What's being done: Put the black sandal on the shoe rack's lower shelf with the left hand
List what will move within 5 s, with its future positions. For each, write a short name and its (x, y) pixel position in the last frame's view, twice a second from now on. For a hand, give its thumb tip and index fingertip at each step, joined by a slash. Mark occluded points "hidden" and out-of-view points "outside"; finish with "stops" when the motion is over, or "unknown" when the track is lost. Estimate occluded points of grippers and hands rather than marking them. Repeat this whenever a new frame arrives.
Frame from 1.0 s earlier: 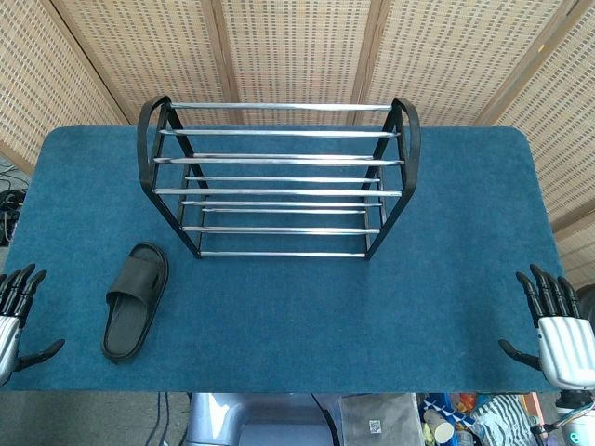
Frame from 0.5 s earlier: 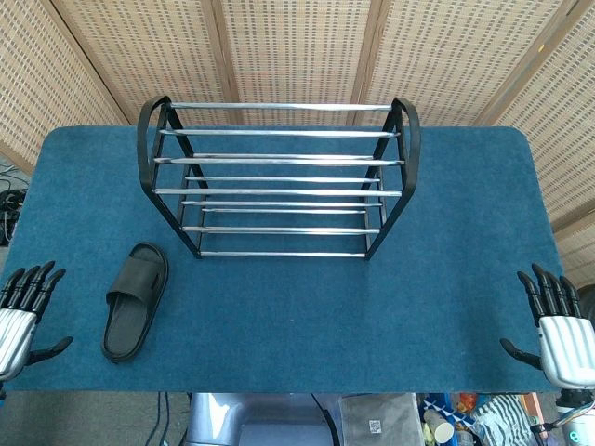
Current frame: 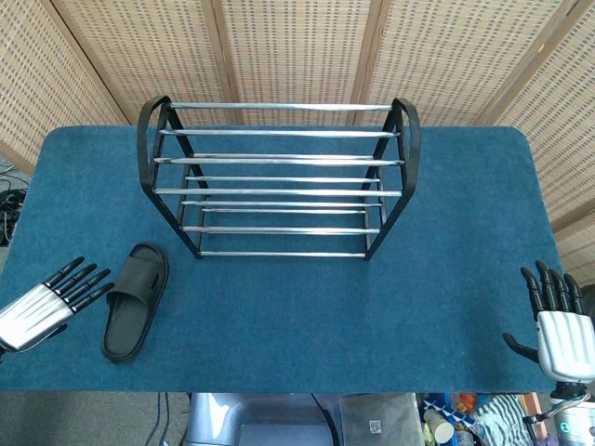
black sandal: (136, 301) (136, 301) (136, 300) (137, 300) (132, 302) (142, 299) (169, 305) (211, 307) (230, 279) (237, 243) (237, 228)
left robot hand: (66, 326)/(113, 284) (119, 343)/(146, 334) (131, 342)/(163, 334) (135, 341)/(167, 335) (137, 346)/(155, 344) (143, 352)/(157, 351) (163, 360)/(177, 362) (200, 363)/(212, 367) (220, 333)/(231, 336) (234, 293)/(243, 296) (238, 274)/(248, 277)
right robot hand: (504, 334)/(522, 269) (504, 334)/(522, 269) (509, 333)/(530, 267) (515, 331)/(539, 265) (514, 332)/(538, 266) (512, 334)/(535, 268) (512, 335)/(536, 268) (515, 335)/(540, 268) (520, 330)/(548, 264) (531, 324)/(564, 259) (534, 321)/(566, 258)

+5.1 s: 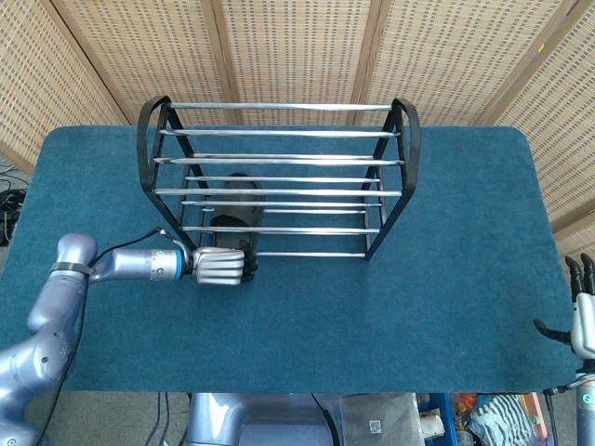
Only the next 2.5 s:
left robot hand: (238, 271)/(248, 274) (242, 267)/(251, 270) (248, 265)/(262, 273) (239, 277)/(261, 289) (203, 306)/(235, 310) (139, 317)/(172, 282)
right robot hand: (535, 321)/(566, 257) (535, 321)/(568, 258) (536, 321)/(568, 258) (534, 323)/(566, 259) (530, 327)/(560, 263) (525, 332)/(555, 266)

